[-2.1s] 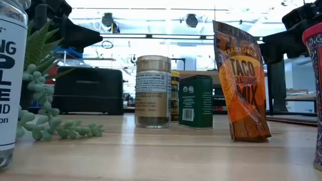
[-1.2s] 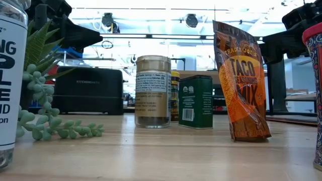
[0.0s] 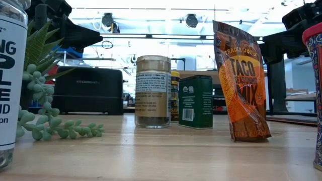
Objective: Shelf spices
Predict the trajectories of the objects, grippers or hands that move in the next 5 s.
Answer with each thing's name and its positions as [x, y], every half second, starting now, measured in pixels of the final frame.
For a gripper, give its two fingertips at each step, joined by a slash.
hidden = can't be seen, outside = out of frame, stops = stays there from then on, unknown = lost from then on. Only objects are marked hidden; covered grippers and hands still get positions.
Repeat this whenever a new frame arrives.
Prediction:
robot's left gripper: [103, 37]/[99, 33] [103, 37]/[99, 33] [103, 37]/[99, 33] [103, 37]/[99, 33] [103, 35]/[100, 32] outside outside [90, 48]/[88, 44] outside outside [100, 44]/[99, 40]

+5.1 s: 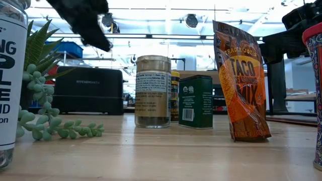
robot's left gripper: [116, 51]/[116, 47] outside outside outside outside outside outside outside stops
robot's right gripper: [261, 41]/[251, 48] [261, 41]/[251, 48] [261, 41]/[251, 48] [261, 41]/[251, 48] [262, 35]/[251, 43] [266, 27]/[253, 37] [268, 7]/[255, 20] outside outside outside outside/[243, 9]

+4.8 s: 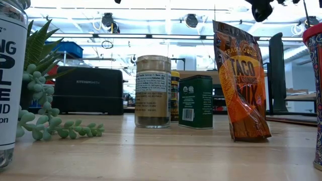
robot's left gripper: outside outside outside outside outside [141, 7]/[140, 2] [149, 29]/[143, 19] [156, 49]/[153, 42] [153, 35]/[142, 20] [150, 8]/outside [188, 13]/outside
robot's right gripper: outside [257, 6]/[248, 20] [256, 5]/[247, 19] [257, 7]/[248, 21] [257, 7]/[249, 22] [257, 10]/[249, 24] [256, 14]/[247, 28] [269, 10]/[255, 26] [278, 6]/[262, 25] [270, 9]/[255, 27] [280, 6]/[261, 27]

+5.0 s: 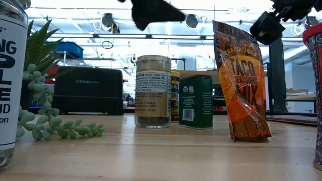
orange taco seasoning pouch: [242, 83] [242, 83] [242, 83] [240, 84] [243, 84] [243, 83] [245, 80] [248, 76] [247, 76] [245, 75] [243, 62]
robot's left gripper: [188, 13]/outside [216, 24]/outside [223, 44]/[244, 19] [224, 58]/[233, 51] [231, 54]/[231, 53] [231, 54]/[231, 54] [236, 51]/[236, 51] [237, 50]/[237, 50] [238, 49]/[238, 49] [238, 50]/[238, 50] [223, 45]/[238, 37]
robot's right gripper: [280, 6]/[261, 27] [282, 7]/[262, 27] outside/[280, 18] outside/[281, 16] outside/[281, 15] outside/[279, 18] [316, 9]/[278, 36] [279, 58]/[255, 74] [254, 85]/[239, 93] [242, 84]/[241, 84] [240, 77]/[239, 77]

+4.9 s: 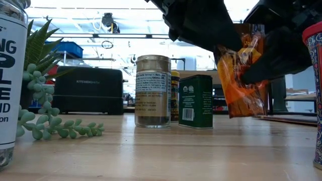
orange taco seasoning pouch: [242, 71] [244, 27] [229, 18] [214, 9] [200, 2] [189, 2] [177, 3] [174, 6] [173, 6] [170, 10] [169, 11]
robot's left gripper: [229, 51]/[241, 46] [200, 16]/[210, 6] [174, 15]/[180, 13] [160, 32]/[167, 32] [150, 26]/[155, 23] [150, 38]/[153, 34] [158, 2]/outside outside outside outside outside
robot's right gripper: [240, 81]/[240, 81] [240, 38]/[240, 38] [228, 4]/[228, 4] outside outside [179, 1]/[179, 1] [176, 7]/[176, 8] [174, 7]/[174, 7] [173, 7]/[173, 7] [170, 14]/[170, 14] [169, 13]/[169, 13]

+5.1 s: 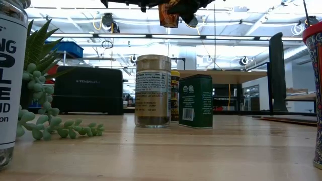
orange taco seasoning pouch: [169, 11] [168, 16] [169, 35] [168, 46] [166, 57] [163, 62] [161, 65] [159, 65] [161, 65] stops
robot's left gripper: outside [168, 5]/[168, 5] [170, 28]/[170, 28] [166, 43]/[166, 43] [166, 53]/[166, 53] [166, 55]/[166, 55] [164, 60]/[164, 60] [164, 60]/[164, 60] [165, 58]/[165, 58] [164, 58]/[166, 57] [162, 56]/[163, 55]
robot's right gripper: [170, 13]/[170, 13] [172, 21]/[172, 23] [181, 29]/[182, 35] [188, 33]/[188, 39] stops

